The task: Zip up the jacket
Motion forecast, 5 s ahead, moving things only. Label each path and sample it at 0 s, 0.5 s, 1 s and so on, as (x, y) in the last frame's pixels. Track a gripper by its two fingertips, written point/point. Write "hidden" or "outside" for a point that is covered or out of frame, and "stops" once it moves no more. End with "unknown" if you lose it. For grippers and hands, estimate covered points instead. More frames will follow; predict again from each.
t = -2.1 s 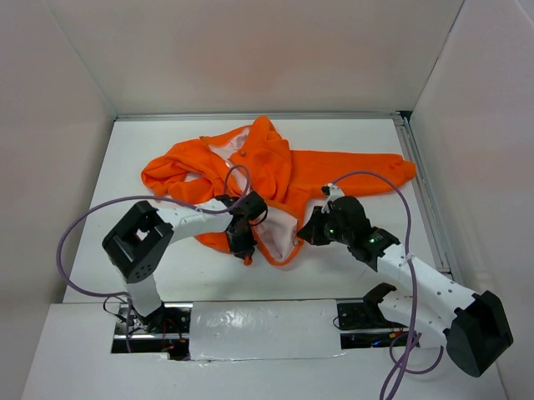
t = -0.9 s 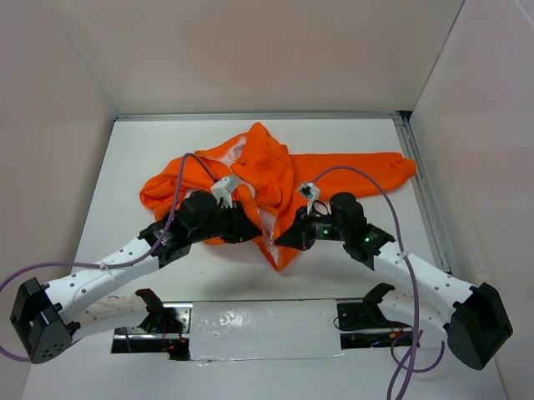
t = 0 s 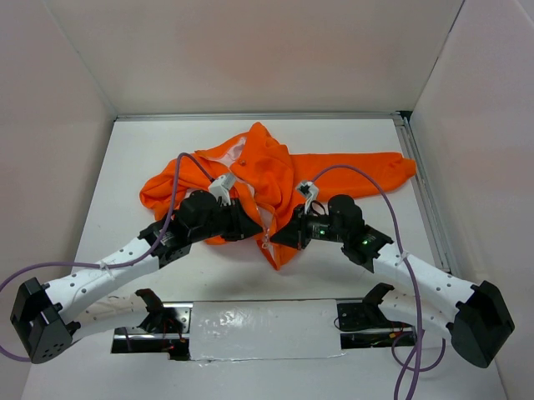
robot's left gripper: (259, 228)/(262, 228) (260, 229)/(263, 229) (264, 237)/(266, 237) (264, 241)/(269, 244) (261, 241)/(272, 245) (249, 239)/(267, 242) (260, 234)/(270, 236) (266, 234)/(266, 234) (264, 234)/(264, 234) (264, 229)/(264, 229) (265, 230)/(265, 230)
robot's right gripper: (271, 237)/(271, 237) (270, 232)/(270, 232) (275, 233)/(275, 233) (275, 232)/(275, 232) (274, 231)/(274, 231) (275, 232)/(275, 232) (274, 232)/(274, 232) (273, 232)/(273, 232) (272, 229)/(273, 229) (270, 243)/(286, 232) (265, 256)/(277, 243)

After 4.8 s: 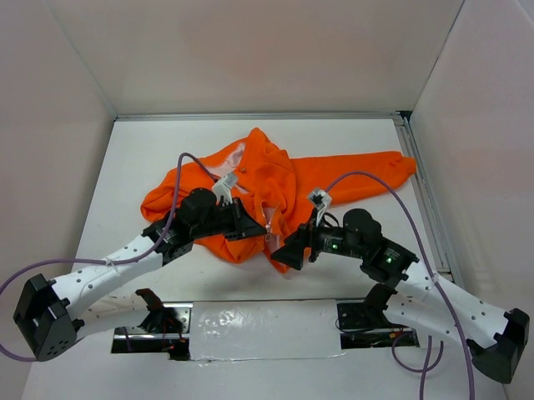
robot's left gripper: (265, 229)/(265, 229) (265, 229)/(265, 229) (266, 228)/(266, 228) (265, 229)/(265, 229) (262, 231)/(262, 231) (263, 233)/(263, 233) (263, 233)/(263, 233) (263, 232)/(263, 232) (263, 239)/(263, 239) (259, 245)/(259, 245) (257, 253)/(257, 253)
robot's right gripper: (271, 254)/(283, 241) (258, 248)/(272, 239) (259, 239)/(263, 237) (264, 241)/(264, 241) (267, 242)/(269, 241) (265, 243)/(269, 242) (262, 241)/(265, 241) (265, 241)/(265, 241) (266, 241)/(266, 241) (267, 233)/(267, 233) (268, 236)/(268, 236)

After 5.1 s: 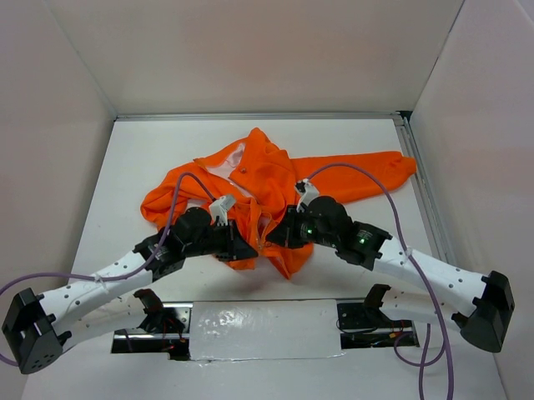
robot's left gripper: (257, 253)/(257, 253) (258, 252)/(258, 252) (258, 247)/(258, 247) (258, 247)/(258, 247) (259, 246)/(259, 246) (260, 244)/(260, 244) (261, 244)/(261, 244) (261, 243)/(261, 243) (260, 243)/(260, 243) (263, 245)/(263, 245) (250, 271)/(250, 271)
robot's right gripper: (267, 236)/(267, 236) (264, 238)/(264, 238) (261, 240)/(265, 240) (260, 242)/(264, 242) (260, 244)/(265, 243) (264, 249)/(265, 249) (265, 247)/(265, 247) (269, 245)/(269, 245) (270, 241)/(270, 241) (276, 221)/(276, 221) (280, 210)/(280, 210)

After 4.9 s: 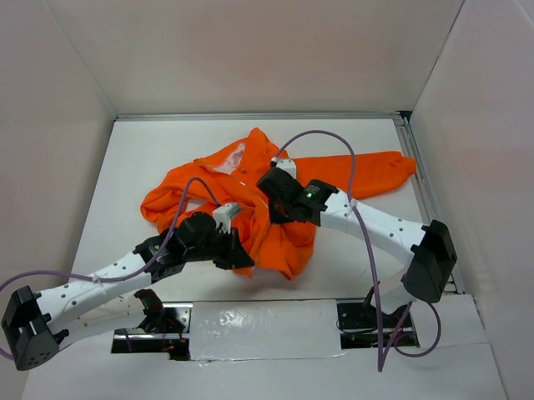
orange jacket: (265, 196) (267, 207) (269, 211) (268, 212) (267, 218) (264, 218) (266, 218) (268, 217) (264, 180) (288, 156) (281, 190)
robot's left gripper: (253, 264)/(253, 264) (240, 291)/(240, 291) (235, 301)/(235, 301) (230, 304)/(234, 305) (215, 252)/(239, 249) (211, 178)/(234, 174) (234, 168)/(248, 178) (242, 178)/(242, 178) (217, 140)/(217, 140) (156, 90)/(156, 90) (150, 75)/(150, 75)
robot's right gripper: (278, 214)/(278, 214) (281, 174)/(281, 174) (297, 123)/(297, 123) (300, 143)/(303, 143) (317, 139)/(341, 140) (314, 162)/(338, 160) (319, 173)/(338, 163) (317, 170)/(317, 170) (359, 129)/(359, 129) (454, 98)/(454, 98) (472, 99)/(472, 99)

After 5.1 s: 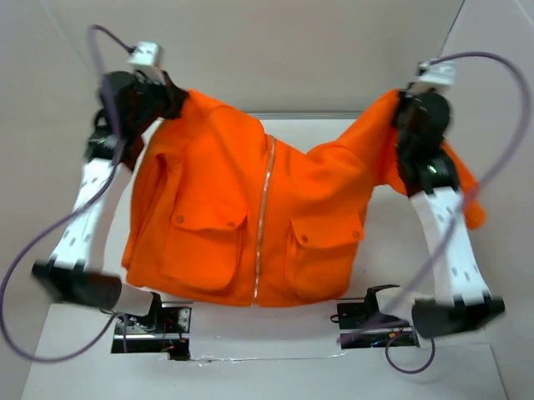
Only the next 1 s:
orange jacket: (275, 204) (260, 186) (258, 186)
robot's left gripper: (186, 92)/(186, 92) (197, 152)/(219, 148) (199, 184)/(223, 180)
robot's right gripper: (409, 101)/(410, 101) (346, 138)/(374, 141) (351, 154)/(378, 164)

